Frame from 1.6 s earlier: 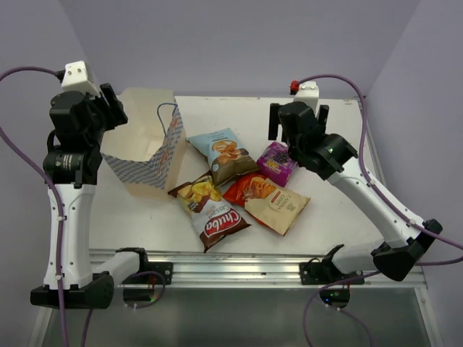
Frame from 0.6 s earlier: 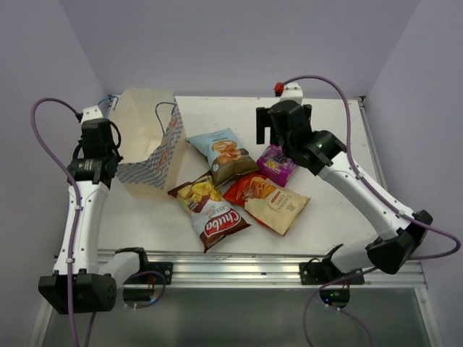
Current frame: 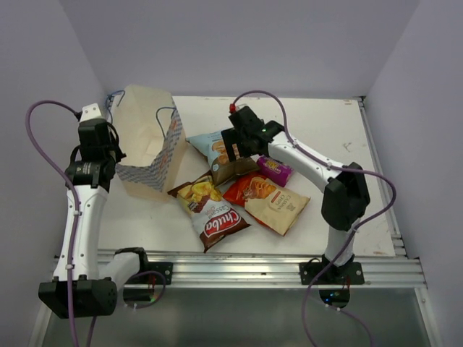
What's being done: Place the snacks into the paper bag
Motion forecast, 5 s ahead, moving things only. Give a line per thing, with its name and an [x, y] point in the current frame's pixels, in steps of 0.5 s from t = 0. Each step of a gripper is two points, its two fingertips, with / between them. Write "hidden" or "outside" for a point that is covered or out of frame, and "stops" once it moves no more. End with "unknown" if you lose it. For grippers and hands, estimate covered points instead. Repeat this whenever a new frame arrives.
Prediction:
blue checkered paper bag: [147, 142] [147, 142] [147, 142] [148, 142] [148, 143] [149, 143] [150, 146] [157, 150] [163, 152] stops
light blue cassava chips bag: [224, 155] [223, 156] [226, 152] [221, 119] [181, 67] [126, 67] [127, 119] [143, 133] [155, 141] stops
robot's left gripper: [111, 150]/[111, 150] [115, 151]/[115, 151] [115, 151]/[115, 151] [116, 151]/[116, 151] [117, 153]/[117, 153] [118, 153]/[118, 153] [119, 153]/[119, 153] [120, 153]/[120, 153] stops
robot's right gripper: [234, 156]/[258, 148] [227, 159]/[249, 151] [236, 159]/[236, 158] [235, 108]/[235, 108] [199, 63]/[200, 63] [153, 70]/[153, 70] [146, 118]/[146, 118] [146, 132]/[171, 122] [163, 104]/[192, 89] [208, 187]/[229, 170] [211, 218]/[227, 201]

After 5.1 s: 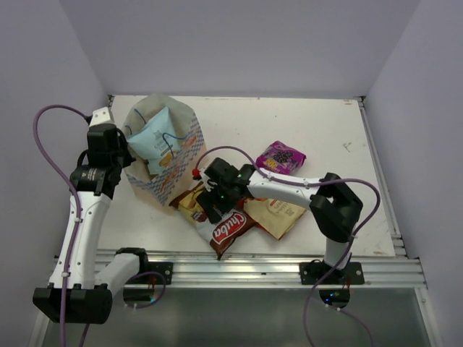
blue checkered paper bag: [163, 152] [161, 152] [162, 152] [163, 152] [164, 154] [166, 155] [170, 156] stops
brown Chuba chips bag: [213, 216] [210, 151] [187, 101] [152, 72] [141, 72] [157, 110] [176, 148] [186, 157] stops
orange and cream chips bag: [265, 202] [269, 200] [271, 200] [271, 200] [271, 200] [271, 200] [271, 200] [271, 200] [271, 200] [266, 191] [255, 166]
robot's right gripper: [212, 221]/[224, 208] [223, 191]/[225, 190] [209, 98]/[212, 96] [157, 85]/[160, 83] [139, 77]/[142, 75] [163, 133]/[166, 131] [154, 131]/[177, 112] [211, 140]/[239, 125] [253, 205]/[276, 191] [262, 205]/[271, 200] [256, 164]/[257, 163]

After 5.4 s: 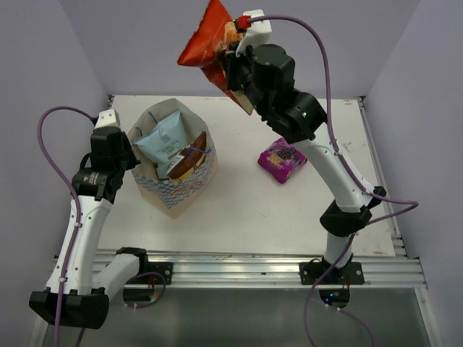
blue checkered paper bag: [171, 156] [174, 163] stops
light blue cassava chips bag: [163, 144] [162, 155] [163, 157] [163, 156] [163, 154] [162, 150] stops
brown Chuba chips bag: [187, 157] [189, 164] [190, 169] [190, 169] [190, 170] stops
orange and cream chips bag: [221, 57] [171, 140] [182, 147] [174, 140] [169, 147] [176, 154] stops
purple snack pouch: [284, 160] [284, 160] [284, 160] [284, 160] [284, 160] [284, 160] [284, 160] [284, 160] [284, 160] [283, 162] [270, 141]
robot's right gripper: [223, 62]/[224, 62] [170, 144]/[170, 144] [182, 148]/[182, 147] [171, 139]/[172, 138] [170, 150]/[170, 149] [184, 147]/[185, 147] [187, 157]/[192, 154] [209, 95]/[237, 85] [255, 162]/[279, 155] [268, 174]/[288, 168] [283, 166]/[283, 166]

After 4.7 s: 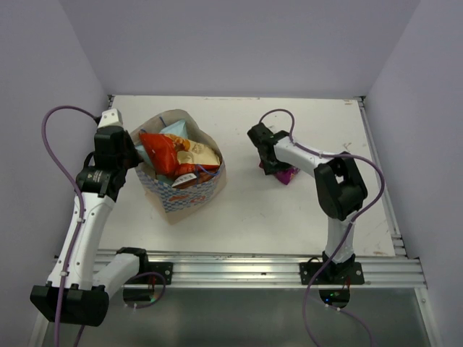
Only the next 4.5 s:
blue checkered paper bag: [177, 164] [177, 164] [177, 164] [178, 168] [179, 169] [179, 169] [191, 165] [207, 162] [222, 173] [224, 176]
light blue cassava chips bag: [163, 149] [163, 149] [163, 149] [161, 153] [161, 155] [161, 155] [169, 153] [182, 151] [202, 159] [207, 162]
brown Chuba chips bag: [191, 173] [191, 173] [191, 173] [190, 179] [190, 181] [190, 181] [198, 179] [210, 178] [225, 189] [227, 193]
orange and cream chips bag: [179, 153] [179, 153] [179, 153] [179, 159] [179, 161] [179, 161] [186, 159] [200, 157] [220, 165] [224, 168]
purple snack pouch: [283, 163] [261, 126] [192, 110] [182, 135] [189, 146] [189, 145] [197, 141] [211, 139] [233, 153] [237, 158]
robot's left gripper: [133, 152]/[133, 152] [133, 152]/[133, 152] [133, 152]/[133, 152] [134, 153]/[134, 153] [135, 153]/[135, 153] [135, 152]/[135, 152] [138, 152]/[138, 152] [161, 154]/[161, 154] [180, 153]/[180, 153] [145, 112]/[174, 112]
robot's right gripper: [276, 173]/[286, 169] [275, 149]/[275, 149] [190, 89]/[190, 89] [193, 152]/[193, 152] [186, 142]/[200, 134] [202, 148]/[215, 141] [216, 156]/[217, 156] [236, 139]/[236, 138] [262, 168]/[263, 168] [255, 140]/[286, 132]

